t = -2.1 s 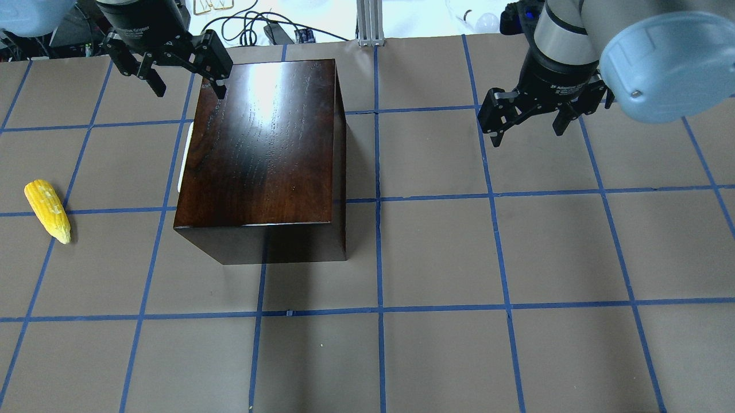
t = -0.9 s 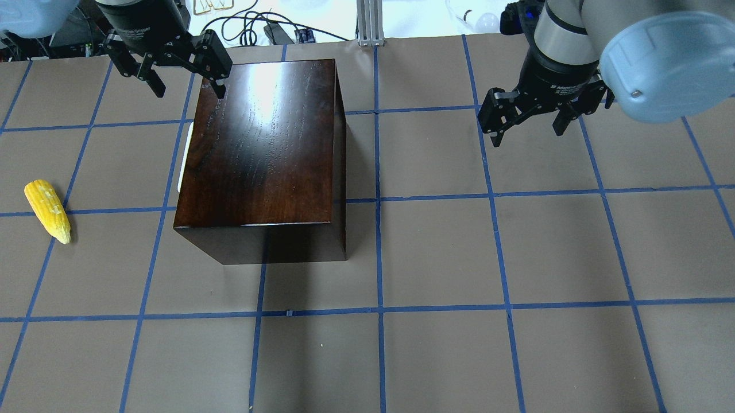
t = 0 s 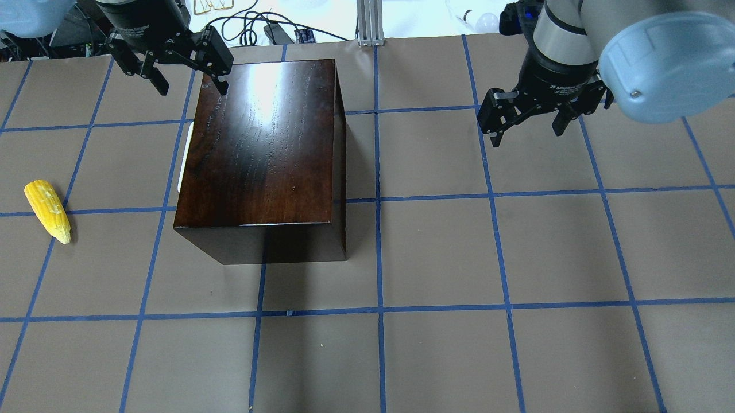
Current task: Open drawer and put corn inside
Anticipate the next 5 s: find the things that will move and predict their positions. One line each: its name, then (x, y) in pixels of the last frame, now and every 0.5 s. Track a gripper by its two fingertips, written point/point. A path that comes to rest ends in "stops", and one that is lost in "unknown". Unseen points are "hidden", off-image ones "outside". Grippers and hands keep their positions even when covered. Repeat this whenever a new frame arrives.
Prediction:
robot's left gripper: (169, 92)/(223, 91) (152, 90)/(206, 87) (118, 86)/(169, 81) (79, 96)/(123, 92) (94, 120)/(129, 118) (121, 141)/(151, 136) (144, 154)/(170, 148) (157, 154)/(182, 145) (167, 156)/(192, 148) stops

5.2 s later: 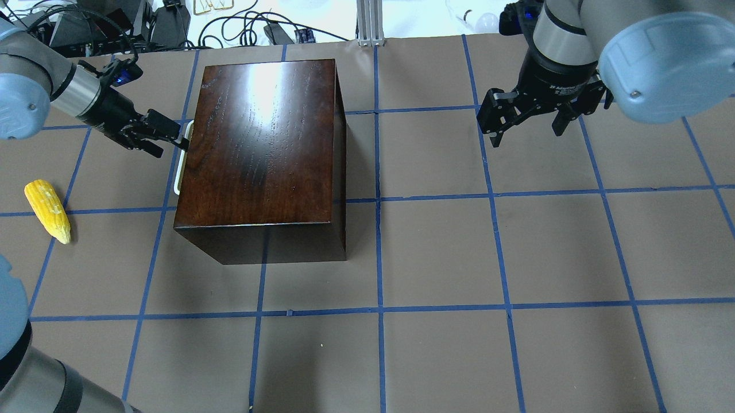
wooden drawer with white handle: (257, 156) (246, 157) (242, 157) (234, 158) (226, 158) (219, 158) (215, 158) (208, 159) (204, 159) stops
robot's left gripper: (165, 155)/(191, 150) (153, 156)/(181, 152) (149, 154)/(178, 150) (143, 156)/(172, 153) (129, 153)/(159, 150) (121, 152)/(151, 149) (116, 154)/(146, 151) (109, 156)/(140, 153) (102, 156)/(132, 155) (99, 156)/(128, 156) (63, 152)/(95, 151)

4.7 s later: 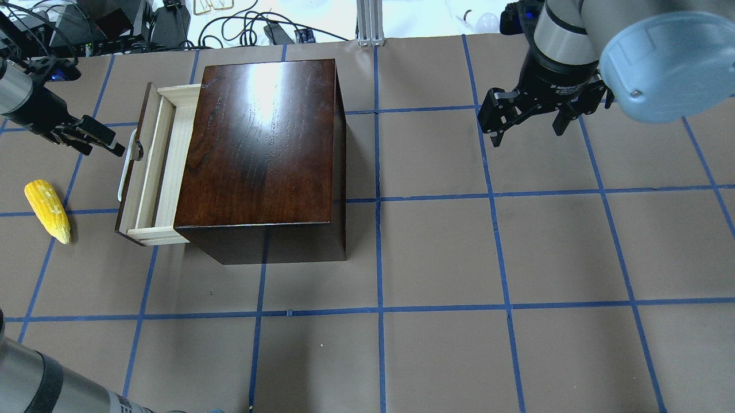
yellow corn cob: (47, 210) (47, 210) (47, 210) (47, 210) (47, 210) (41, 204) (33, 195) (25, 187) (30, 162) (43, 126) (84, 122)
robot's left gripper: (94, 154)/(123, 154) (47, 158)/(81, 153) (31, 186)/(67, 169) (26, 206)/(62, 186) (30, 216)/(65, 197) (33, 217)/(67, 199) (36, 213)/(54, 205) (29, 194)/(49, 187) (9, 146)/(24, 145) (33, 113)/(49, 114) (95, 106)/(110, 109)

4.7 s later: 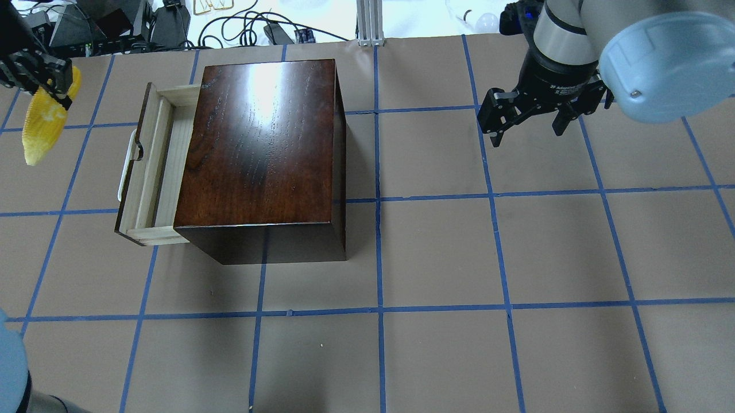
yellow corn cob: (48, 114) (104, 127) (137, 137) (158, 147) (163, 148) stops
robot's left gripper: (55, 106)/(71, 107) (112, 116)/(126, 119) (141, 129)/(154, 131) (162, 140)/(174, 140) (168, 143)/(180, 144) (148, 134)/(188, 136) (137, 123)/(180, 126) (116, 102)/(165, 103) (147, 89)/(200, 91) (198, 104)/(251, 104) (203, 114)/(258, 113)

